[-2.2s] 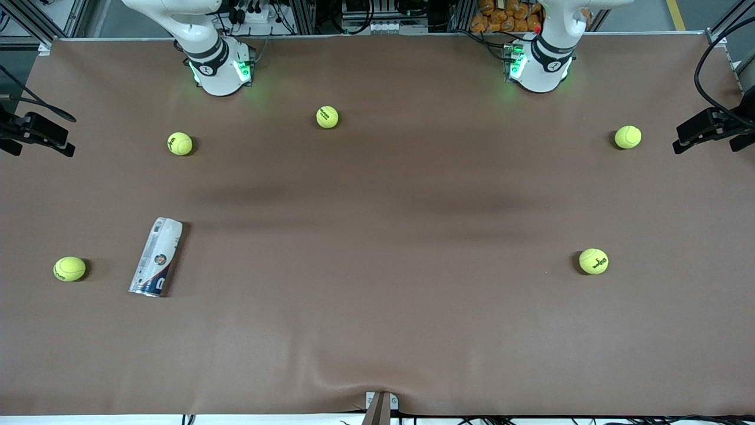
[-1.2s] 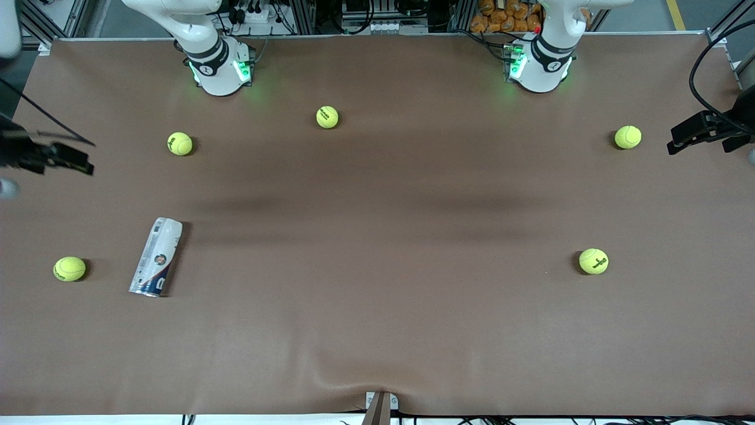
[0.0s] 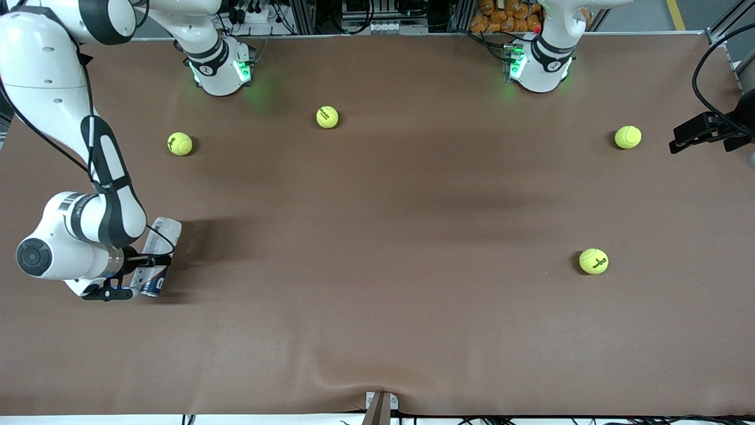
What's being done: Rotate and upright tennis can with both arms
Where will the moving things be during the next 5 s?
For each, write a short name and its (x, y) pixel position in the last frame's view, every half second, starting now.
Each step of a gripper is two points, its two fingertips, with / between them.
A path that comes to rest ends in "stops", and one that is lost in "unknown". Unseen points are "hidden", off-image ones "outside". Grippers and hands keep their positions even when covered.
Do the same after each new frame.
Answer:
clear tennis ball can with white and blue label: (156, 256) (156, 256) (162, 262) (195, 275) (267, 268) (342, 240) (354, 239) stops
robot's left gripper: (673, 150)/(723, 147) (672, 149)/(722, 147) (670, 150)/(720, 147) (669, 151)/(718, 149) (664, 151)/(714, 150) (660, 153)/(709, 152) (660, 159)/(705, 157) (623, 170)/(662, 170) (582, 186)/(613, 188) (530, 205)/(557, 210) (484, 221)/(506, 225)
robot's right gripper: (137, 261)/(167, 261) (142, 260)/(171, 259) (148, 263)/(171, 260) (177, 290)/(201, 273) (280, 283)/(289, 255) (348, 255)/(344, 229) (362, 251)/(355, 228) (364, 254)/(356, 227) (365, 247)/(357, 219) (303, 265)/(312, 230) (185, 276)/(217, 245)

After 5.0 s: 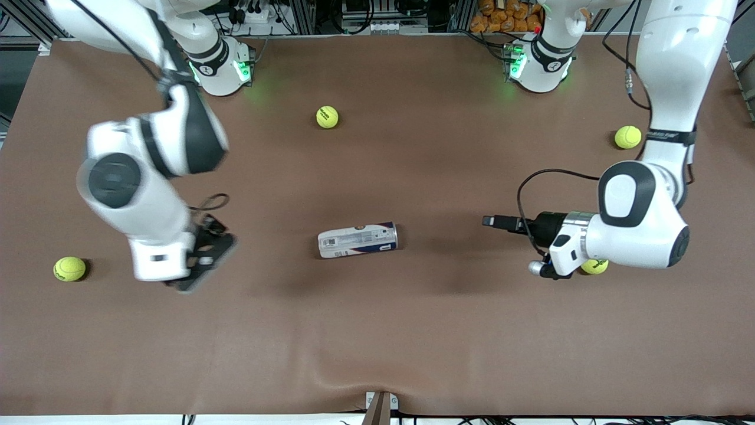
clear tennis ball can with white and blue label: (357, 240) (357, 240) (357, 240) (357, 240) (357, 240) (357, 240) (360, 241) (361, 240) (372, 226) (386, 210) (398, 194)
robot's left gripper: (485, 221)/(507, 225) (442, 231)/(458, 235) (413, 231)/(424, 233) (395, 229)/(406, 228) (388, 233)/(398, 232) (379, 235)/(388, 233) (386, 241)/(387, 241) (384, 242)/(385, 242) (388, 231)/(389, 231) (404, 220)/(406, 220) (393, 184)/(395, 184)
robot's right gripper: (188, 277)/(219, 245) (81, 231)/(128, 209) (54, 179)/(102, 172) (44, 152)/(90, 154) (17, 143)/(64, 145) (19, 144)/(66, 146) (21, 145)/(69, 147) (23, 147)/(72, 149) (23, 149)/(72, 151) (20, 153)/(68, 155) (19, 153)/(67, 155)

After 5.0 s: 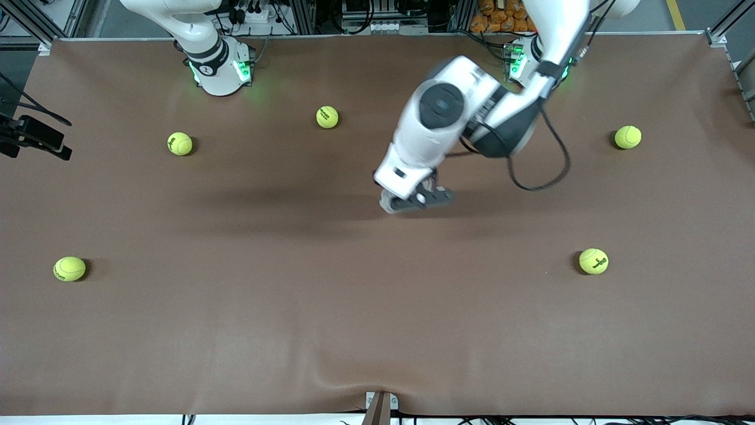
robot's left gripper: (393, 185)/(396, 185) (382, 182)/(384, 182) (382, 192)/(384, 191) (377, 194)/(379, 194) (364, 198)/(390, 190) (361, 197)/(398, 185) (406, 209)/(445, 195) (469, 230)/(507, 211) (545, 236)/(584, 221) (595, 210)/(640, 201) (629, 172)/(676, 165)

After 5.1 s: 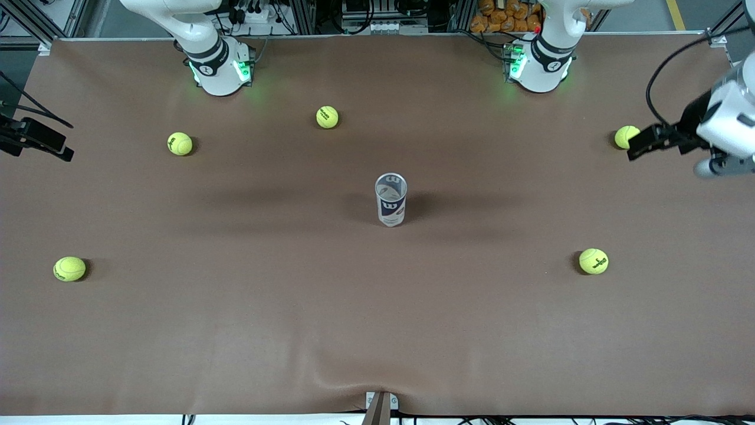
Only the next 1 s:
robot's left gripper: (631, 157)/(678, 151) (636, 153)/(683, 148) (667, 153)/(716, 149)

